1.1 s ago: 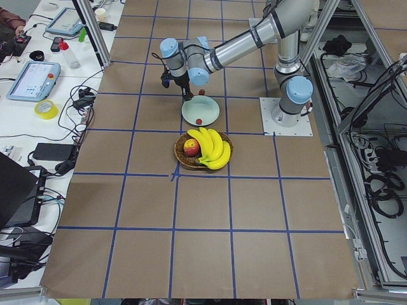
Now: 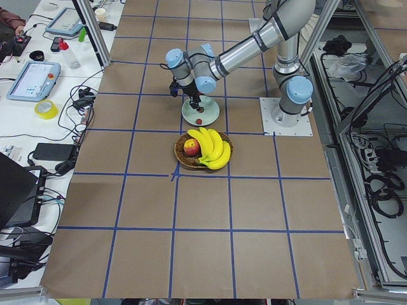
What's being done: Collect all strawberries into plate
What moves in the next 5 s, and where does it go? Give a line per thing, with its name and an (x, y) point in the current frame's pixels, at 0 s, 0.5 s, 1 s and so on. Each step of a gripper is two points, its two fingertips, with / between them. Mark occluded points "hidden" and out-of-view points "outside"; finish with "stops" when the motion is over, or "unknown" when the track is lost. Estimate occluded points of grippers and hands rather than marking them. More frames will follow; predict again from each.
robot's left gripper: (199, 111)/(199, 102) (194, 99)/(195, 88) (192, 88)/(196, 77) (191, 87)/(200, 77) (194, 90)/(207, 81) (194, 91)/(207, 84) (194, 93)/(206, 86) (196, 95)/(208, 88) (199, 97)/(210, 91) (202, 96)/(207, 93) (194, 91)/(200, 88)

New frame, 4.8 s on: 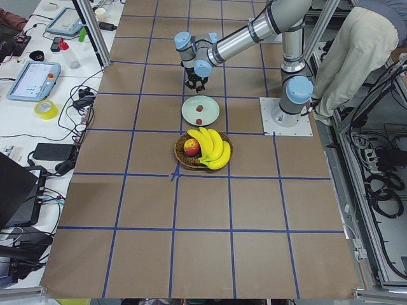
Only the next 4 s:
red strawberry: (199, 88) (190, 88) (187, 93) (187, 100) (188, 107) stops
robot's left gripper: (198, 93)/(204, 91) (187, 88)/(193, 85) (188, 103)/(193, 99) (191, 108)/(197, 102) (187, 103)/(196, 91) (187, 86)/(189, 72) (193, 71)/(192, 57) (194, 64)/(194, 51) (193, 60)/(193, 48)

